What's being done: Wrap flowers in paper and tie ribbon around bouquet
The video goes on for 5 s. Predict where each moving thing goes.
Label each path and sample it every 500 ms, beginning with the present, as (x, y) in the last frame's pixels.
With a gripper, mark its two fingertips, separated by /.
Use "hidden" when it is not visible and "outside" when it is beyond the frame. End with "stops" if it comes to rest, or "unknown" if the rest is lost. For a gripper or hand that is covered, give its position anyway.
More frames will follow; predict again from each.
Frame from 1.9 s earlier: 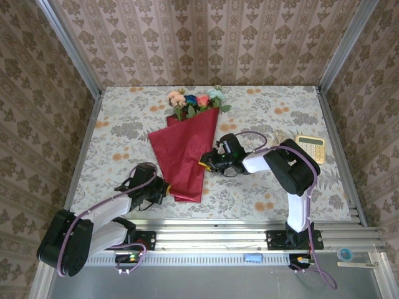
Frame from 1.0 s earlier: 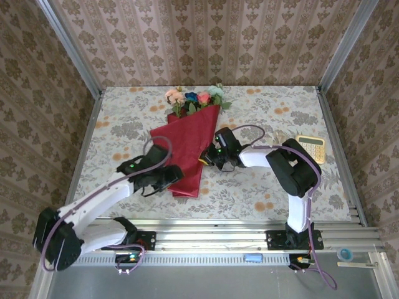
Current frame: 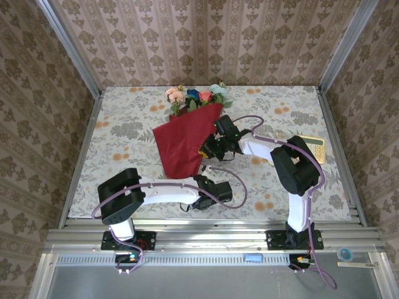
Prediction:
robot's right gripper: (200, 152)/(201, 153) (196, 152)/(205, 160) (194, 165)/(194, 166) (200, 143)/(201, 143) (205, 129)/(206, 129) (209, 123)/(210, 123) (215, 114)/(217, 116) (214, 110)/(218, 114) (218, 117)/(225, 124) (206, 151)/(214, 159) (207, 143)/(214, 152)

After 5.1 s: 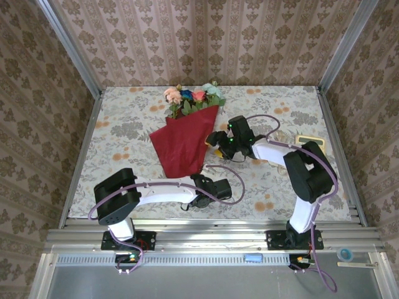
flower bouquet in red paper: (186, 136) (187, 135) (192, 132) (199, 127) (201, 130) stops
cream ribbon: (282, 155) (282, 155) (282, 155) (282, 155) (282, 155) (282, 155) (282, 155) (282, 154) (281, 152) (268, 132) (238, 134)
robot's left gripper: (192, 184)/(192, 184) (192, 183)/(192, 183) (194, 180)/(195, 180) (192, 167)/(207, 170) (190, 172)/(199, 169) (191, 176)/(196, 172) stops
robot's right gripper: (207, 143)/(214, 151) (204, 150)/(204, 151) (211, 141)/(211, 141) (216, 134)/(217, 135) (218, 136)/(225, 141) (260, 142)/(266, 145) (267, 132)/(273, 135) (267, 138)/(272, 140) (268, 130)/(268, 130) (282, 44)/(283, 45) (198, 63)/(198, 63)

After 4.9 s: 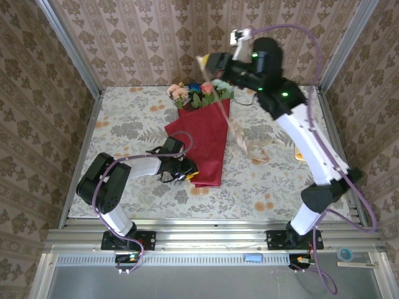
cream ribbon: (241, 132) (220, 149) (223, 149) (224, 149) (224, 149) (222, 150) (219, 150) (217, 151) (217, 152) (217, 151) (218, 145)
robot's left gripper: (193, 174)/(197, 172) (193, 173)/(197, 171) (193, 171)/(197, 168) (189, 162)/(196, 155) (199, 159)/(203, 148) (201, 157)/(201, 155) (194, 150)/(194, 150) (190, 144)/(190, 144) (189, 149)/(189, 149) (188, 153)/(188, 152) (169, 152)/(169, 152)
robot's right gripper: (206, 58)/(206, 59) (149, 111)/(160, 114) (235, 111)/(244, 116) (257, 139)/(266, 146) (256, 144)/(263, 149) (258, 145)/(261, 148) (262, 137)/(262, 137) (257, 125)/(264, 131) (244, 142)/(251, 148) (250, 142)/(250, 143) (287, 96)/(287, 97)

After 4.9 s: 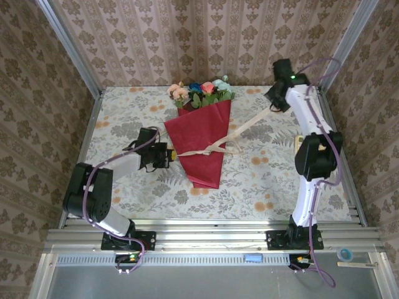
cream ribbon: (219, 145) (213, 148) (209, 150) (209, 150) (209, 151) (209, 151) (210, 164) (210, 165) (208, 165) stops
robot's left gripper: (174, 155)/(174, 155) (150, 156)/(150, 155) (159, 163)/(160, 153) (186, 156)/(187, 146) (193, 160)/(194, 157) (193, 158)/(194, 154) (197, 158)/(200, 150) (199, 160)/(201, 155) (198, 164)/(200, 161) (197, 164)/(198, 161) (183, 168)/(187, 159)
robot's right gripper: (276, 104)/(276, 104) (300, 97)/(301, 97) (281, 115)/(287, 121) (233, 128)/(240, 133) (224, 132)/(232, 138) (219, 134)/(226, 141) (220, 159)/(228, 166) (217, 145)/(225, 152) (207, 151)/(214, 157) (202, 154)/(207, 159) (203, 155)/(204, 155)

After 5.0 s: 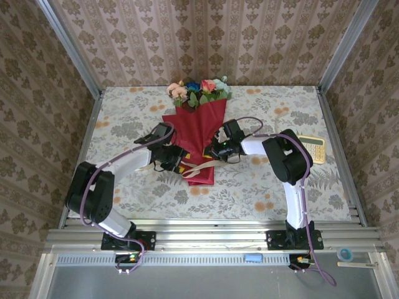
flower bouquet in red paper: (197, 126) (197, 126) (197, 127) (197, 126) (199, 125) (199, 133) (199, 143) stops
cream ribbon: (205, 164) (205, 164) (205, 167) (203, 177) (200, 173) (198, 164) (198, 164) (198, 164) (198, 164) (198, 163) (197, 160)
robot's left gripper: (184, 167)/(188, 158) (183, 170)/(188, 161) (188, 170)/(188, 170) (182, 192)/(182, 192) (169, 166)/(169, 166) (162, 146)/(162, 146) (157, 157)/(159, 151) (162, 165)/(167, 157) (158, 172)/(162, 162) (146, 161)/(150, 152) (141, 158)/(146, 150)
robot's right gripper: (203, 155)/(204, 155) (203, 155)/(203, 155) (203, 155)/(204, 155) (201, 149)/(201, 149) (204, 146)/(204, 146) (201, 160)/(201, 160) (203, 170)/(209, 175) (226, 161)/(236, 168) (228, 159)/(235, 164) (234, 160)/(241, 167) (233, 165)/(240, 174)

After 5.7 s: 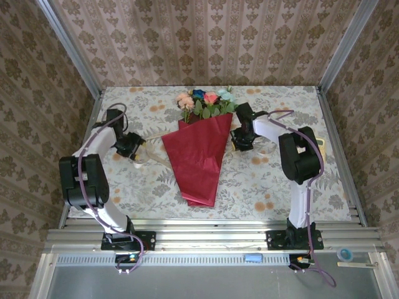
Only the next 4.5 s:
cream ribbon: (196, 157) (196, 156) (196, 156) (196, 155) (202, 150) (216, 136) (225, 143) stops
robot's left gripper: (139, 155)/(143, 147) (137, 143)/(143, 136) (139, 147)/(148, 142) (134, 145)/(134, 145) (139, 112)/(140, 112) (226, 110)/(226, 110) (236, 130)/(242, 126) (195, 124)/(204, 115) (174, 148)/(177, 136) (176, 149)/(177, 136)
robot's right gripper: (235, 147)/(235, 148) (240, 148)/(240, 148) (240, 147)/(240, 148) (239, 146)/(240, 149) (239, 144)/(244, 152) (251, 147)/(256, 155) (258, 151)/(265, 159) (265, 142)/(272, 150) (286, 128)/(293, 135) (277, 114)/(285, 121)

